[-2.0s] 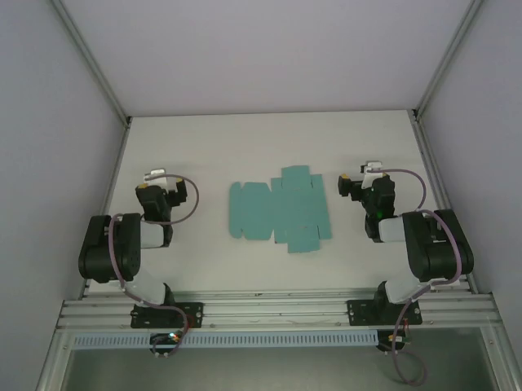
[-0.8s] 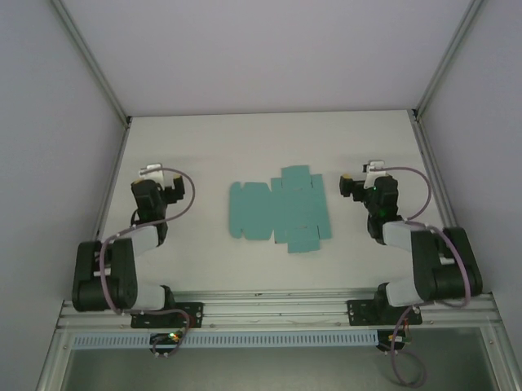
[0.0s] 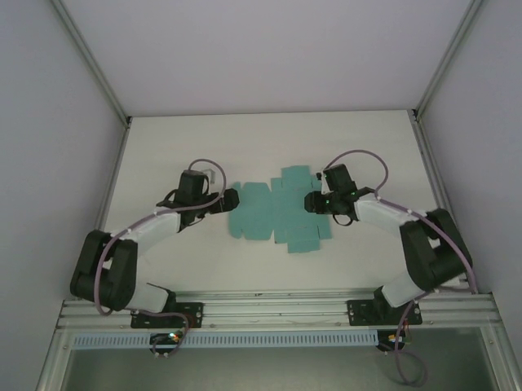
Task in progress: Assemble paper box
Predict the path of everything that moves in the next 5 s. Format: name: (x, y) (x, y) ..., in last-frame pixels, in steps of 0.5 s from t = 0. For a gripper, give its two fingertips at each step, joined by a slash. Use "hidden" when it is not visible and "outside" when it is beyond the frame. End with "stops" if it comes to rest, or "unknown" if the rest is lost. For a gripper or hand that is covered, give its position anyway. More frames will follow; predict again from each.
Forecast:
teal paper box: (280, 209) (275, 199) (271, 189) (268, 173) (267, 167) (266, 167) (264, 171) (262, 202) (258, 224) (256, 231) (255, 234)
robot's left gripper: (210, 197)/(234, 193) (225, 198)/(244, 193) (242, 186)/(242, 186) (232, 166)/(232, 166) (225, 164)/(226, 164) (225, 164)/(226, 164) (219, 171)/(224, 170) (181, 202)/(208, 193) (213, 184)/(237, 178) (234, 177)/(256, 172) (237, 174)/(256, 172)
robot's right gripper: (309, 202)/(318, 202) (304, 204)/(310, 205) (302, 204)/(313, 205) (323, 175)/(342, 178) (317, 179)/(326, 181) (315, 184)/(318, 184) (314, 185)/(314, 185) (301, 201)/(301, 201) (293, 200)/(293, 200) (289, 200)/(289, 200) (289, 201)/(289, 201)

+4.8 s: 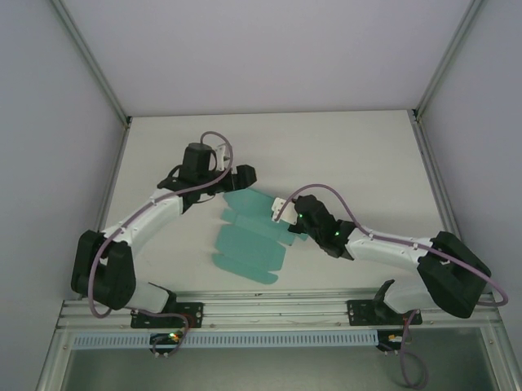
teal paper box: (255, 233) (254, 236) (256, 229) (257, 226) (256, 224) (253, 223) (251, 223) (253, 218) stops
robot's left gripper: (238, 175)/(257, 171) (238, 172)/(255, 173) (224, 173)/(247, 174) (242, 168)/(262, 171) (255, 184)/(272, 187) (263, 181)/(273, 180) (254, 183)/(270, 181) (179, 210)/(205, 199) (198, 203)/(218, 196) (219, 205)/(235, 204) (230, 201)/(234, 201)

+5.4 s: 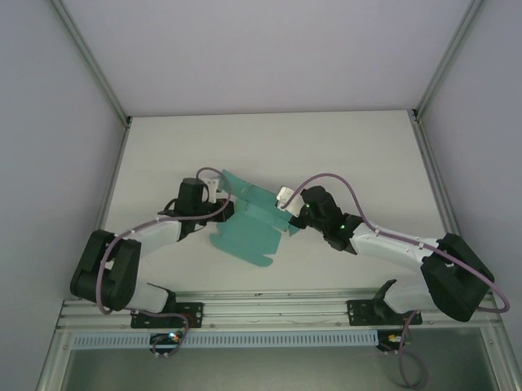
teal paper box: (253, 218) (257, 215) (261, 214) (264, 215) (266, 217) (268, 218) (268, 218) (268, 218) stops
robot's left gripper: (233, 203)/(234, 203) (232, 202)/(240, 202) (189, 205)/(214, 199) (181, 204)/(206, 193) (196, 178)/(212, 171) (230, 196)/(237, 195) (236, 202)/(245, 204) (239, 198)/(252, 202) (247, 191)/(252, 192) (246, 188)/(248, 188) (240, 189)/(246, 189)
robot's right gripper: (288, 199)/(288, 199) (292, 197)/(292, 197) (289, 183)/(289, 183) (286, 189)/(286, 189) (285, 189)/(285, 189) (285, 189)/(285, 189) (286, 189)/(286, 189) (286, 190)/(286, 190) (286, 192)/(286, 192) stops

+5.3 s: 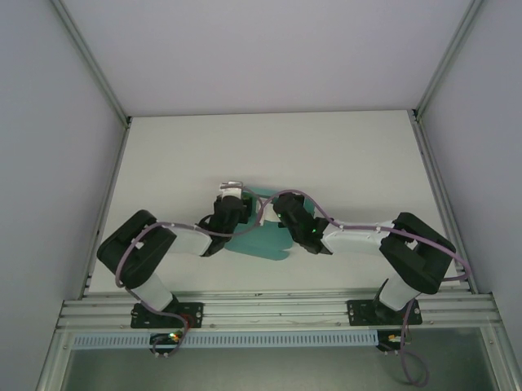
teal paper box: (268, 222) (268, 222) (268, 218) (266, 218) (263, 213) (266, 209) (263, 211) stops
robot's left gripper: (230, 192)/(246, 194) (233, 195)/(247, 197) (244, 195)/(244, 195) (241, 194)/(241, 194) (240, 191)/(240, 191) stops
robot's right gripper: (283, 194)/(283, 194) (284, 194)/(284, 194) (284, 202)/(287, 188) (312, 177)/(340, 158) (293, 190)/(317, 172) (285, 177)/(314, 166) (310, 197)/(339, 186) (306, 202)/(335, 190) (297, 197)/(323, 181) (291, 197)/(315, 178) (277, 196)/(303, 179)

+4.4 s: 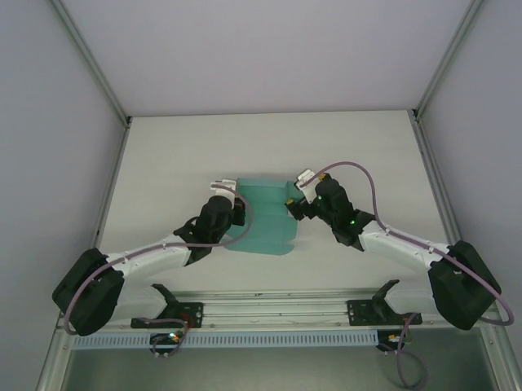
teal paper box: (262, 215) (261, 213) (260, 212) (257, 211) (256, 212) (257, 212) (259, 211) (263, 206) (268, 202) (267, 202) (263, 204)
robot's right gripper: (292, 197)/(316, 178) (280, 195)/(305, 177) (291, 193)/(320, 178) (339, 189)/(369, 186) (301, 196)/(323, 189) (279, 200)/(294, 189) (273, 200)/(285, 190) (286, 182)/(286, 181) (293, 175)/(293, 175) (289, 176)/(295, 174) (266, 189)/(292, 173)

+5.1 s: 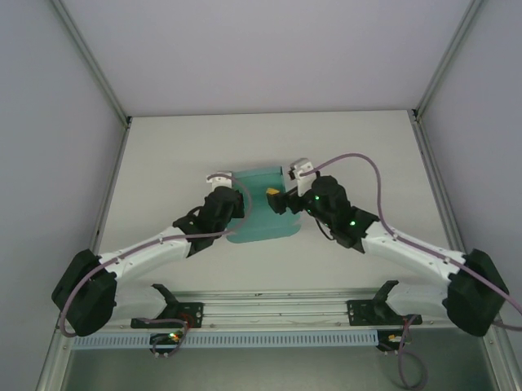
teal paper box: (262, 204) (247, 214) (251, 220) (251, 224) (252, 213) (254, 197) (255, 181) (260, 184) (263, 185) (273, 183) (278, 182)
robot's left gripper: (233, 187)/(233, 187) (237, 186)/(237, 186) (254, 197)/(254, 197) (255, 200)/(255, 200) (253, 199)/(254, 206) (251, 190)/(252, 190) (227, 142)/(228, 142) (225, 157)/(227, 157) (229, 160)/(230, 160) (240, 163)/(241, 163) (240, 166)/(242, 166)
robot's right gripper: (272, 187)/(298, 172) (328, 190)/(359, 188) (328, 208)/(357, 207) (333, 206)/(362, 205) (332, 206)/(362, 205) (333, 206)/(362, 205) (309, 189)/(333, 187) (271, 177)/(285, 173) (275, 169)/(282, 167) (292, 163)/(293, 163) (283, 170)/(293, 167)

